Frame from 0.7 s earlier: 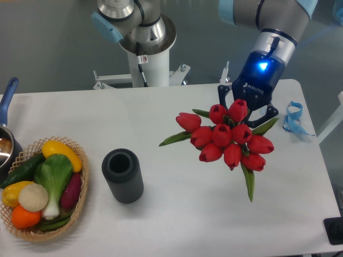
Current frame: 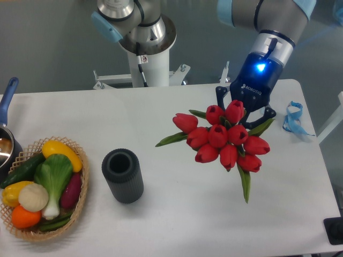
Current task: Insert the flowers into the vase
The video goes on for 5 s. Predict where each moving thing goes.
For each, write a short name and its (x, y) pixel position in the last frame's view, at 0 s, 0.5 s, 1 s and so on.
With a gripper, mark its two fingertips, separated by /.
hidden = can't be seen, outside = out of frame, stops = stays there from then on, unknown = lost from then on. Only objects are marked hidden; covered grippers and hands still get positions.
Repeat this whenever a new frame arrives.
red tulip bouquet: (223, 139) (193, 130) (162, 123) (131, 126) (99, 128) (84, 136) (89, 148) (94, 154) (97, 162) (99, 164) (101, 163)
gripper: (230, 141)/(223, 138) (215, 149)/(209, 146) (159, 141)/(154, 136) (110, 141)/(106, 136) (98, 143)/(94, 137) (101, 154)/(98, 148) (103, 158)/(100, 153) (106, 165)/(103, 160) (114, 170)/(105, 155) (133, 174)/(114, 146) (169, 159)/(146, 137)

